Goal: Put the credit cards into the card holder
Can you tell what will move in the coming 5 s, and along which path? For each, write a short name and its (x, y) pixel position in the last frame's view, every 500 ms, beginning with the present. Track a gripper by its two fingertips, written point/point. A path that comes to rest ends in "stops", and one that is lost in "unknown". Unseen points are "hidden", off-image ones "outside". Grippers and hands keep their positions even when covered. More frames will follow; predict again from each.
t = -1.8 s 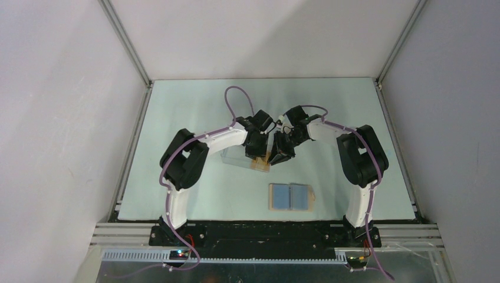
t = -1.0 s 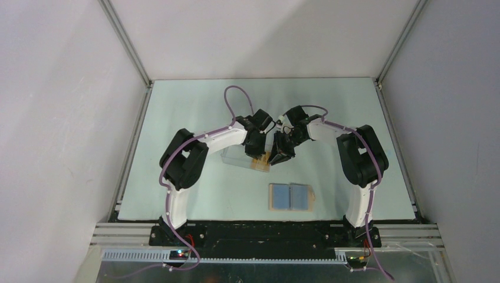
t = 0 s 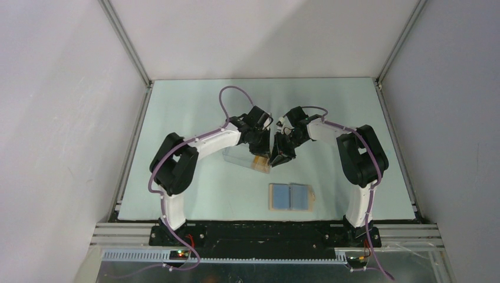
gold credit card: (259, 161) (259, 161) (260, 160) (256, 148) (258, 139) (257, 138) (261, 146) (281, 154) (294, 169) (295, 190) (295, 190)
robot's left gripper: (269, 157)/(270, 157) (266, 160)/(267, 160) (265, 158)/(265, 158) (250, 138)/(250, 138) (253, 140)/(253, 140) (252, 139)/(252, 139) (236, 149)/(245, 145) (239, 163)/(249, 160) (262, 187)/(271, 185) (267, 193)/(271, 192) (267, 195)/(267, 195)
robot's right gripper: (269, 164)/(271, 165) (269, 164)/(271, 165) (269, 164)/(272, 165) (269, 144)/(277, 147) (263, 138)/(267, 142) (260, 137)/(260, 137) (264, 144)/(264, 144) (284, 153)/(284, 153) (298, 170)/(298, 170) (297, 189)/(297, 189) (298, 188)/(298, 188)

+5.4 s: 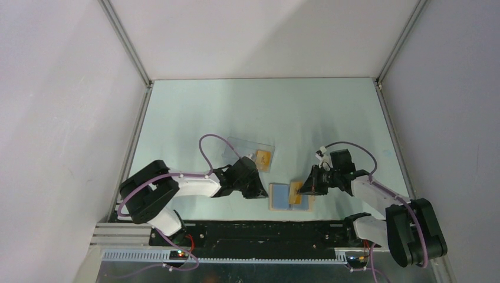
gold credit card: (295, 193) (294, 195) (291, 194) (290, 195) (288, 197) (287, 198) stops
robot's right gripper: (298, 192)/(298, 192) (296, 194)/(296, 194) (294, 191)/(294, 191) (293, 192)/(293, 192) (291, 197)/(291, 197) stops

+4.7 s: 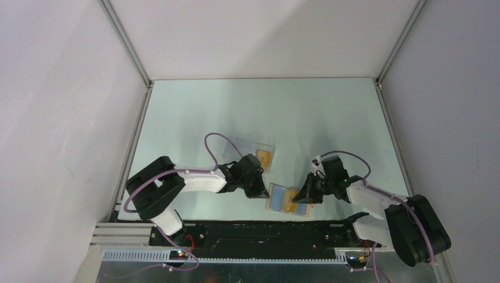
gold credit card: (291, 201) (288, 201) (284, 201) (280, 198) (276, 196) (278, 196) (282, 196) stops
robot's left gripper: (269, 196)/(269, 196) (269, 196)/(269, 196) (269, 196)/(269, 196) (266, 196)/(266, 196) (266, 196)/(266, 196) (266, 197)/(266, 197) (266, 197)/(266, 197) (273, 189)/(282, 186) (278, 190)/(284, 187) (270, 193)/(278, 190) (274, 192)/(279, 190)
robot's right gripper: (294, 201)/(294, 201) (291, 201)/(291, 201) (286, 201)/(286, 201) (282, 195)/(282, 195) (279, 194)/(279, 194) (277, 194)/(283, 195) (281, 195)/(291, 196) (286, 192)/(286, 192) stops

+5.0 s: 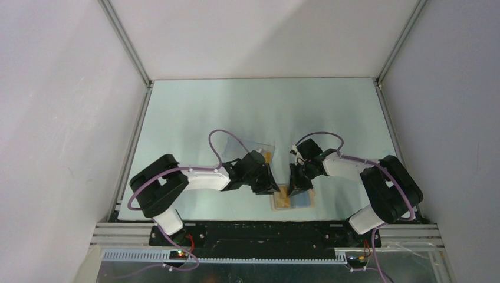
robot's right gripper: (288, 195)/(288, 195) (288, 195)/(288, 195) (288, 195)/(288, 195) (288, 187)/(288, 187) (290, 186)/(293, 187) (289, 186)/(295, 187) (289, 182)/(300, 184) (291, 185)/(299, 187) (290, 194)/(290, 194) stops

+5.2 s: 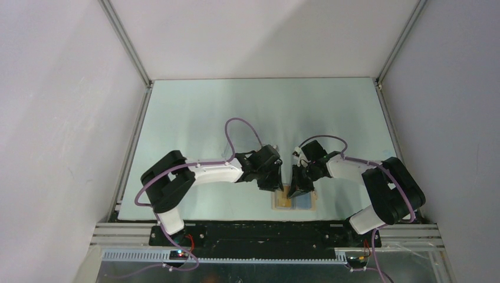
gold credit card: (284, 197) (284, 197) (285, 197) (287, 197) (293, 198) (301, 199) stops
robot's left gripper: (276, 190)/(283, 190) (276, 191)/(282, 191) (278, 191)/(279, 191) (282, 191)/(283, 191) (294, 187)/(302, 187) (304, 199)/(313, 200) (297, 179)/(307, 179) (252, 148)/(260, 145) (252, 153)/(258, 152) (256, 159)/(261, 158) (258, 160)/(261, 160)
robot's right gripper: (288, 197)/(288, 197) (288, 197)/(288, 197) (288, 197)/(288, 197) (289, 189)/(289, 189) (301, 178)/(303, 179) (308, 176)/(311, 178) (303, 177)/(309, 180) (276, 160)/(283, 163) (270, 157)/(274, 159) (270, 162)/(272, 163) (270, 162)/(271, 162)

